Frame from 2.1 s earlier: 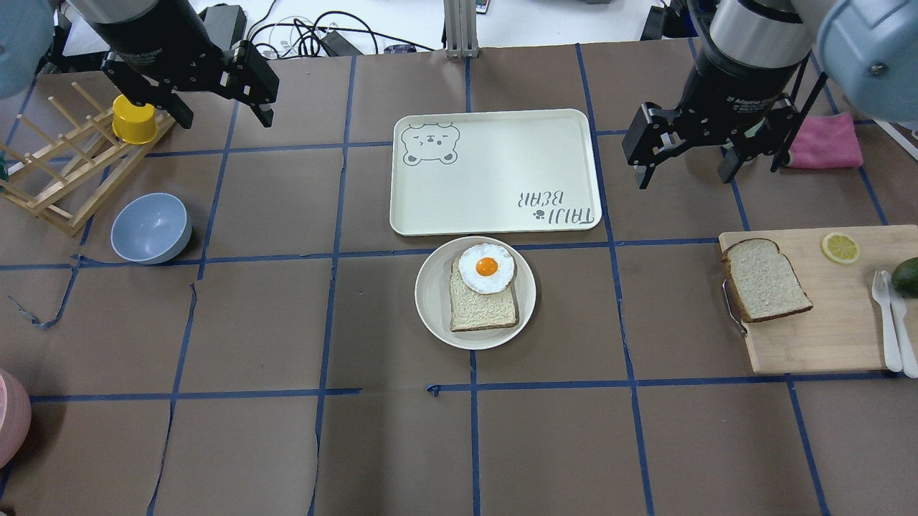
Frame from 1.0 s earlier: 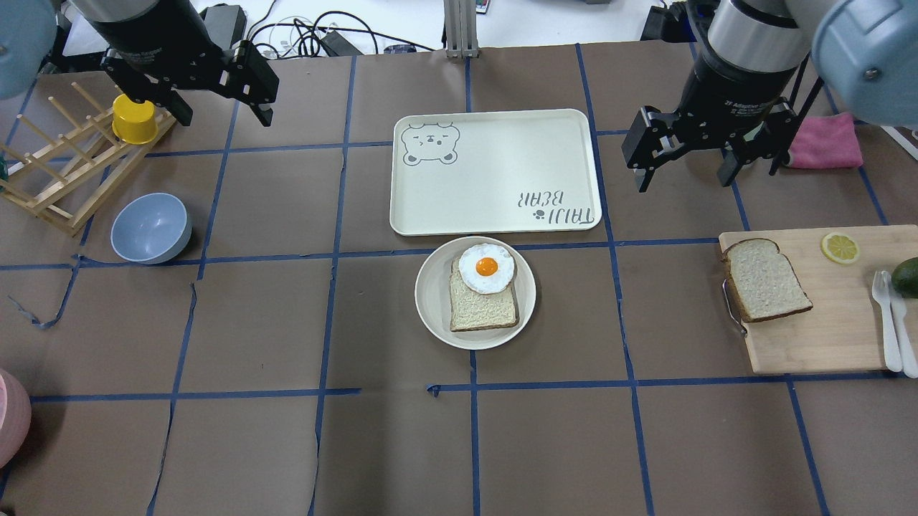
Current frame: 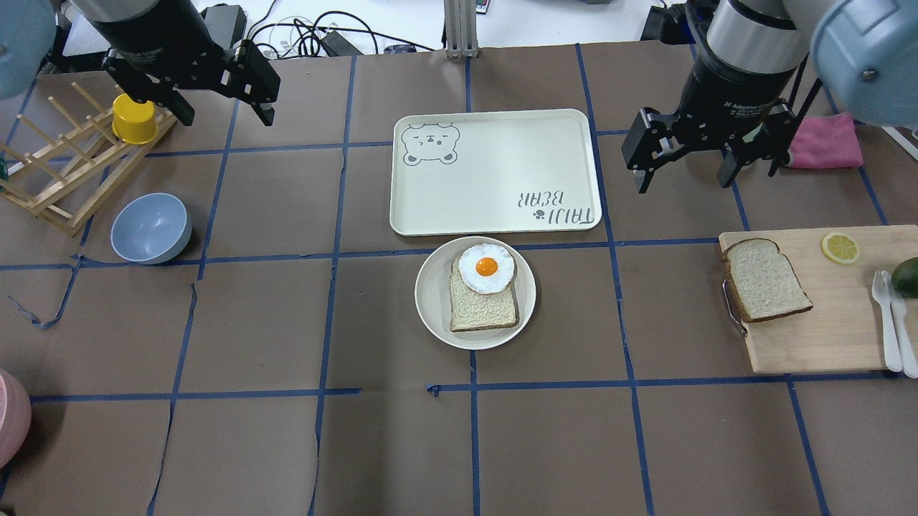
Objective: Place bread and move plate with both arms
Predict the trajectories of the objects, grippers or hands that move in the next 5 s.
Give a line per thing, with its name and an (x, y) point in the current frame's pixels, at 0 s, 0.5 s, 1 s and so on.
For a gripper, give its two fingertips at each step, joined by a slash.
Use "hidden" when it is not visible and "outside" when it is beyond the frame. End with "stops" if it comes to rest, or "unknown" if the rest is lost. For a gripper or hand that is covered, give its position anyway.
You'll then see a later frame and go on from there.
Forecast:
robot's right gripper: (643, 187)/(719, 182) (647, 187)/(723, 182) (679, 191)/(753, 186) (713, 220)/(779, 215) (715, 257)/(775, 252) (714, 274)/(771, 272) (715, 278)/(767, 277) (719, 277)/(767, 276) (732, 277)/(756, 277) (744, 264)/(754, 264) (750, 253)/(759, 252)

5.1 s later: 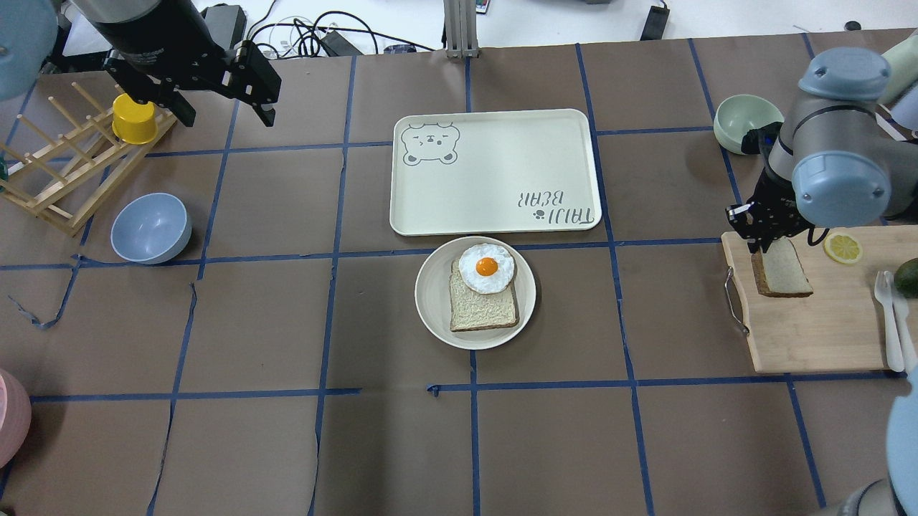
bread slice with dark crust: (779, 265) (784, 247) (764, 219) (660, 214) (547, 248) (511, 265) (492, 278) (485, 287) stops
robot's left gripper: (196, 122)/(269, 121) (196, 122)/(269, 121) (196, 122)/(269, 121) (196, 122)/(269, 121) (196, 122)/(270, 121) (196, 122)/(270, 121) (196, 122)/(270, 121) (196, 122)/(270, 121) (196, 122)/(270, 121) (198, 124)/(272, 123) (234, 144)/(304, 140)
robot's right gripper: (753, 248)/(761, 248) (772, 219)/(777, 218) (751, 185)/(757, 184) (638, 190)/(644, 190) (533, 222)/(538, 222) (483, 247)/(488, 247) (473, 260)/(477, 261) (466, 264)/(471, 266) (451, 249)/(490, 257) (501, 184)/(560, 194) (587, 144)/(656, 147)

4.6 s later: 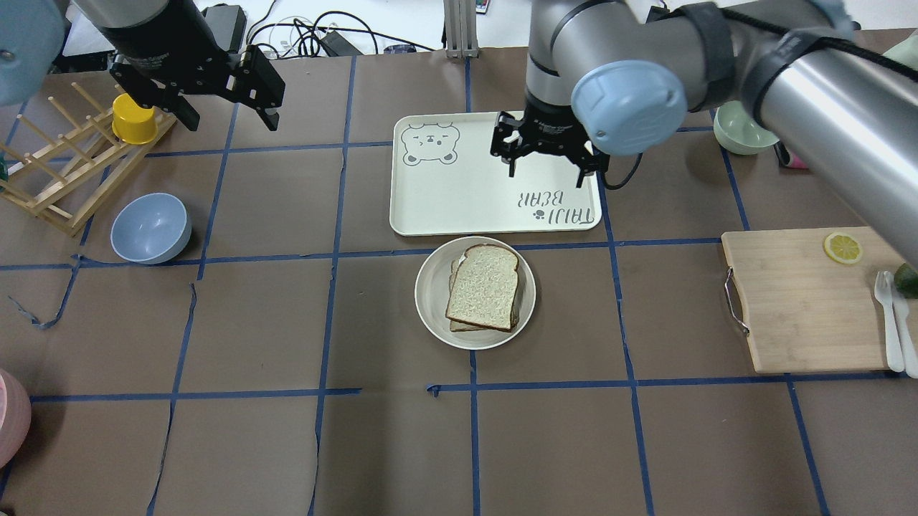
bread slice with dark crust: (485, 287) (485, 287) (485, 287) (485, 287) (485, 287) (485, 287) (486, 286) (492, 271) (498, 251) (501, 211) (502, 149)
round cream plate: (475, 292) (475, 292) (475, 292) (475, 292) (475, 292) (475, 292) (477, 292) (482, 278) (487, 257) (488, 217) (487, 154)
pale bread slice: (483, 294) (483, 294) (483, 294) (483, 294) (483, 294) (483, 294) (484, 294) (490, 280) (495, 260) (496, 220) (497, 158)
fried egg: hidden hidden hidden hidden hidden hidden hidden hidden (493, 234) (494, 194) (494, 133)
robot's left gripper: (200, 126)/(273, 125) (250, 149)/(318, 144) (345, 211)/(403, 202) (378, 265)/(432, 258) (384, 282)/(436, 274) (393, 294)/(438, 287) (411, 300)/(433, 295) (428, 291)/(430, 291) (431, 268)/(433, 267) (429, 213)/(431, 212) (431, 156)/(434, 155)
robot's right gripper: (517, 172)/(577, 183) (602, 142)/(672, 143) (644, 152)/(720, 149) (644, 158)/(719, 156) stops

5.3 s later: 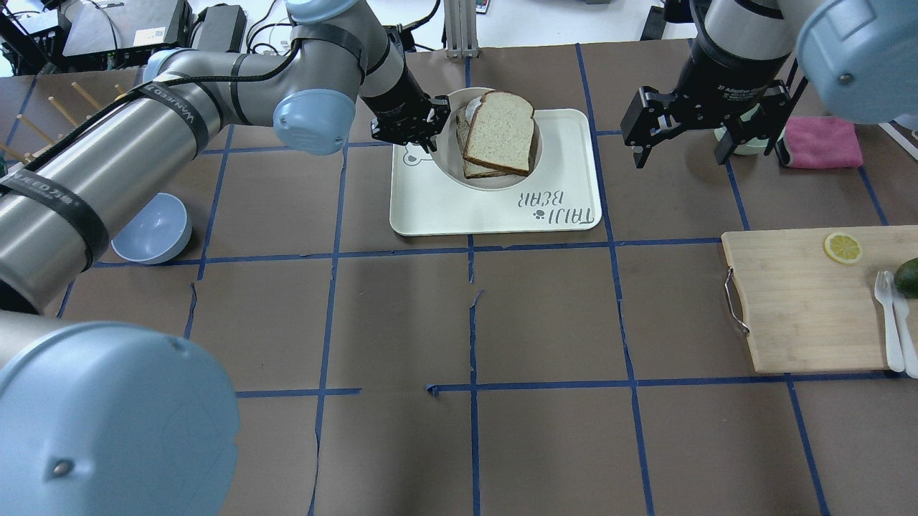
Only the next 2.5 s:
robot's left gripper: (432, 146)/(435, 145) (443, 149)/(445, 148) (444, 159)/(446, 158) (425, 155)/(450, 145) (363, 131)/(412, 115) (283, 127)/(347, 123)

